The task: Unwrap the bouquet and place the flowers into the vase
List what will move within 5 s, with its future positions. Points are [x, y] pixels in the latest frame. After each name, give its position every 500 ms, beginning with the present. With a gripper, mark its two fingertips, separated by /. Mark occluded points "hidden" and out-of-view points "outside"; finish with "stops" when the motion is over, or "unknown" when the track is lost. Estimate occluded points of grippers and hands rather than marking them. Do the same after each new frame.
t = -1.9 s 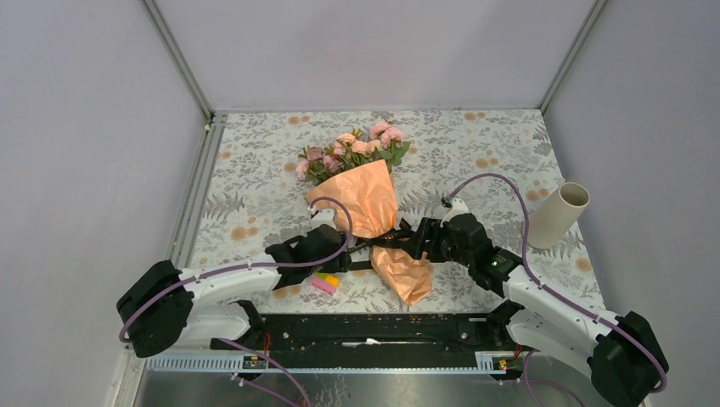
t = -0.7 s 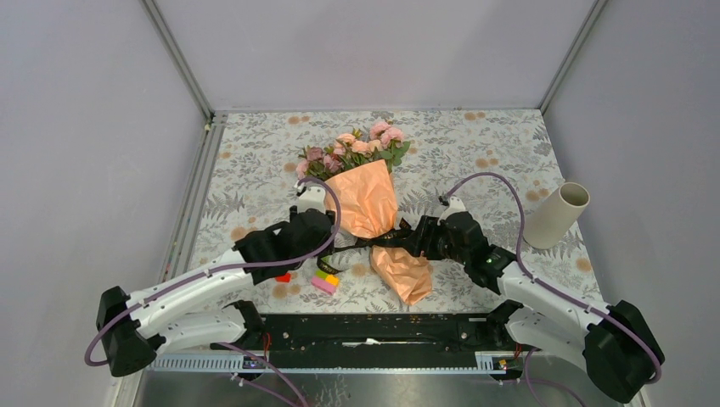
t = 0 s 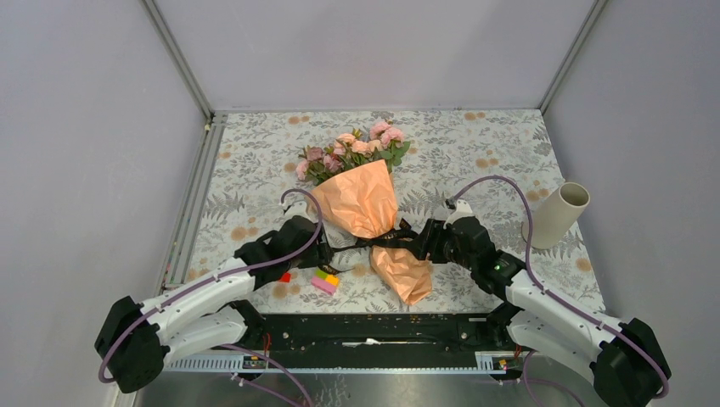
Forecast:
robot's left gripper: [315, 255]/[332, 252] [317, 258]/[328, 256] [316, 260]/[324, 258] [319, 260]/[320, 260] [328, 238]/[329, 238] [314, 228]/[314, 228] stops
robot's right gripper: [408, 245]/[423, 245] [408, 245]/[423, 245] [408, 245]/[423, 245] [410, 247]/[429, 247] [407, 231]/[432, 228] [415, 221]/[436, 223] [409, 228]/[423, 231] [407, 238]/[412, 239] [401, 251]/[401, 251] [402, 268]/[403, 268] [408, 240]/[426, 239]

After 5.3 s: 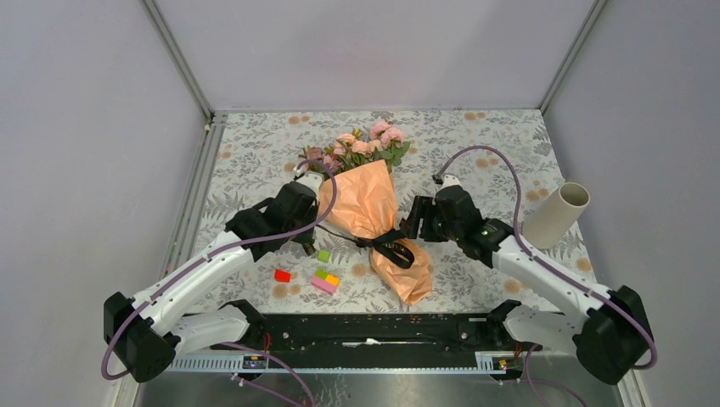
robot's left gripper: [310, 229]/[310, 229] [310, 229]/[310, 229] [309, 230]/[310, 230] [309, 231]/[310, 231] [309, 231]/[310, 231] [317, 231]/[318, 231] [315, 240]/[315, 240] [297, 235]/[298, 235] [284, 231]/[285, 231] [274, 233]/[275, 232] [267, 235]/[268, 234]
robot's right gripper: [402, 228]/[420, 229] [402, 225]/[414, 233] [400, 222]/[410, 231] [399, 226]/[407, 234] [403, 226]/[403, 226] [409, 213]/[409, 213] [421, 214]/[421, 214] [435, 211]/[435, 211] [444, 204]/[444, 204] [458, 200]/[458, 200] [470, 194]/[470, 194]

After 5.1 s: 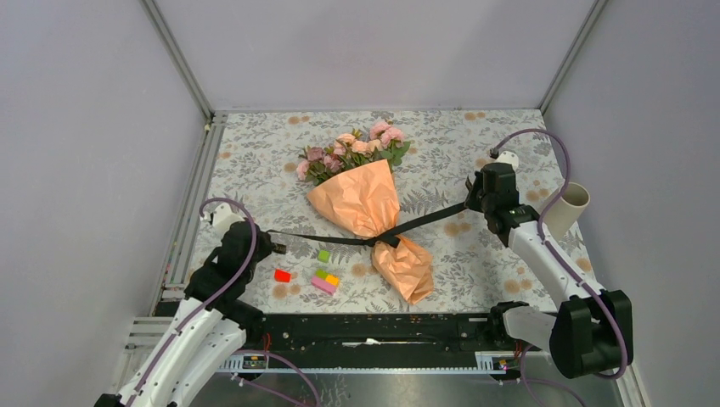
black ribbon with gold lettering: [377, 238] [377, 239] [377, 237] [378, 233] [380, 234] [382, 236] [378, 241] [375, 247] [364, 259] stops
robot's left gripper: [266, 235]/[267, 235] [259, 235]/[260, 234] [249, 231]/[250, 231] [230, 230]/[231, 230] [209, 229]/[210, 229] [197, 234]/[223, 222] [234, 218]/[270, 209] [324, 231]/[352, 234] [309, 204]/[341, 208] [288, 206]/[321, 209] [285, 208]/[318, 211]
robot's right gripper: [471, 194]/[471, 194] [480, 188]/[480, 188] [486, 177]/[486, 177] [495, 161]/[495, 161] [502, 148]/[502, 148] [496, 146]/[509, 151] [463, 161]/[489, 170] [403, 226]/[420, 228] [388, 238]/[400, 237] [383, 233]/[391, 231] [391, 225]/[391, 225]

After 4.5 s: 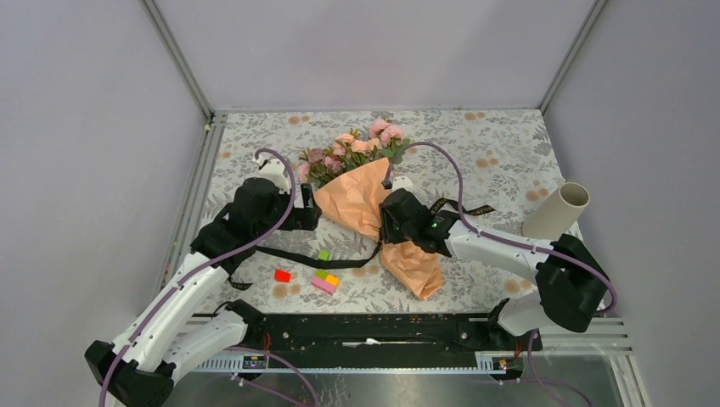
robot's right gripper: [383, 231]/[391, 229] [391, 225]/[391, 225] [387, 222]/[399, 219] [393, 238]/[405, 240] [382, 229]/[391, 232] [392, 233]/[399, 236] [391, 232]/[398, 234] [391, 230]/[394, 231] [390, 229]/[392, 230] [397, 224]/[397, 224] [406, 225]/[406, 225]

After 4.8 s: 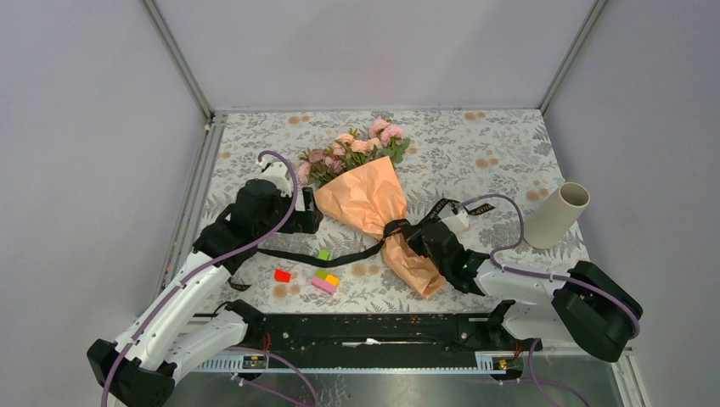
black ribbon with gold lettering: [367, 252] [367, 252] [368, 253] [368, 253] [368, 253] [368, 253] [368, 253] [373, 249] [376, 246] stops
robot's left gripper: [289, 212]/[322, 214] [289, 212]/[322, 214] [290, 212]/[322, 215] [291, 213]/[323, 216] [291, 213]/[323, 216] [291, 213]/[323, 216] [291, 213]/[323, 216] [326, 224]/[356, 232] [378, 240]/[394, 249] [384, 235]/[395, 240] [387, 235]/[394, 238]

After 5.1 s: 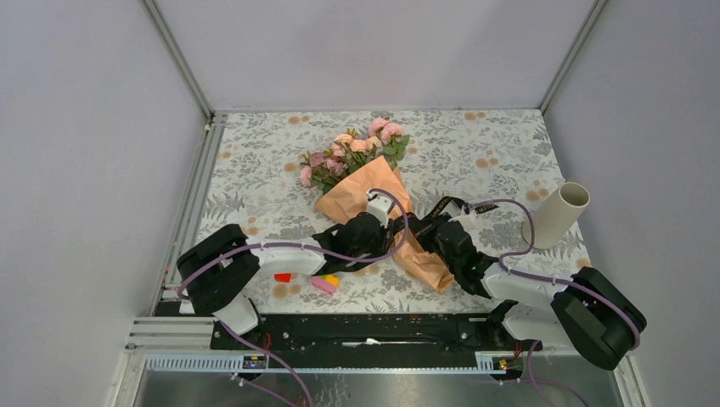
black ribbon with gold lettering: [380, 242] [378, 241] [375, 240] [375, 239] [375, 239] [372, 239] stops
robot's left gripper: [388, 235]/[393, 238] [383, 231]/[384, 232] [368, 238]/[371, 239] [365, 236]/[373, 239] [369, 236]/[378, 240] [370, 235]/[372, 236] [352, 242]/[354, 243] [334, 249]/[340, 249] [362, 235]/[376, 242] [364, 239]/[375, 245] [369, 243]/[371, 244]

